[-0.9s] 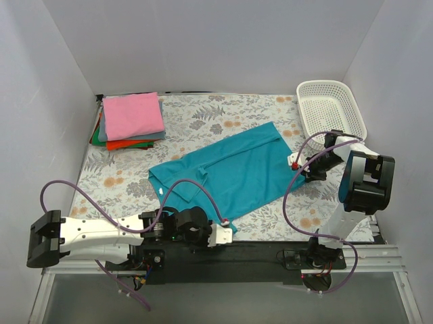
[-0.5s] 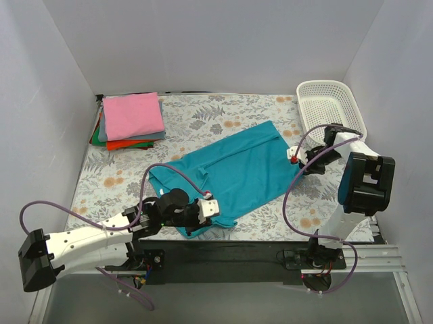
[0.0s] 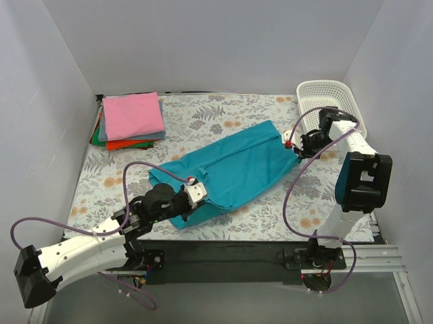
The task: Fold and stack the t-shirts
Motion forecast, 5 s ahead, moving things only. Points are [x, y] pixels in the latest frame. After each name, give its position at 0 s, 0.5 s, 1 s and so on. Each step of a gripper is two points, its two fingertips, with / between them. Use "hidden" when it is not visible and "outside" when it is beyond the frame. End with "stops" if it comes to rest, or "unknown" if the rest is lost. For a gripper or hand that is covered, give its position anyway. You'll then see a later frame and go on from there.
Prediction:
teal t-shirt: [227, 173] [225, 171] [224, 170] [223, 168] [223, 168] [222, 168] [222, 168] [223, 171] [229, 184] stops
robot's left gripper: [204, 200]/[205, 202] [187, 177]/[189, 178] [177, 163]/[178, 164] [177, 161]/[178, 162] [177, 155]/[182, 158] [163, 149]/[180, 151] [177, 186]/[190, 183] [172, 178]/[186, 175] [160, 173]/[175, 171] [154, 168]/[171, 166] [151, 169]/[172, 167]
robot's right gripper: [299, 158]/[299, 158] [286, 145]/[286, 145] [283, 142]/[283, 142] [283, 141]/[283, 140] [268, 136]/[272, 128] [262, 158]/[263, 148] [264, 173]/[262, 163] [265, 171]/[265, 171] [266, 207]/[265, 205] [236, 178]/[235, 167] [204, 156]/[205, 147]

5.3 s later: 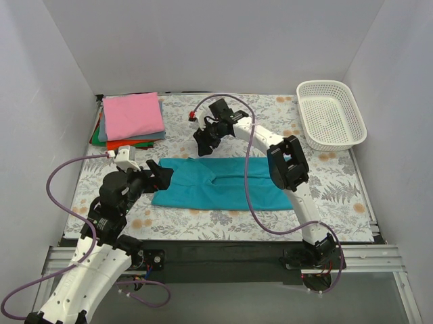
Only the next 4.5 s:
teal t-shirt: [229, 184] [229, 184] [230, 181] [242, 162] [252, 158] [252, 159] [252, 159] [252, 159] [238, 154] [225, 149]
robot's left gripper: [152, 170]/[172, 168] [152, 171]/[172, 169] [153, 171]/[172, 169] [153, 172]/[173, 169] [162, 175]/[181, 172] [182, 177]/[198, 172] [194, 172]/[205, 165] [202, 156]/[212, 148] [193, 140]/[195, 139] [185, 133]/[194, 128]
robot's right gripper: [199, 155]/[204, 147] [196, 158]/[199, 154] [201, 159]/[201, 159] [236, 124]/[236, 124] [251, 120]/[259, 114] [257, 158]/[263, 145] [266, 187]/[271, 173] [270, 185]/[276, 172] [267, 189]/[273, 174] [269, 194]/[271, 172]

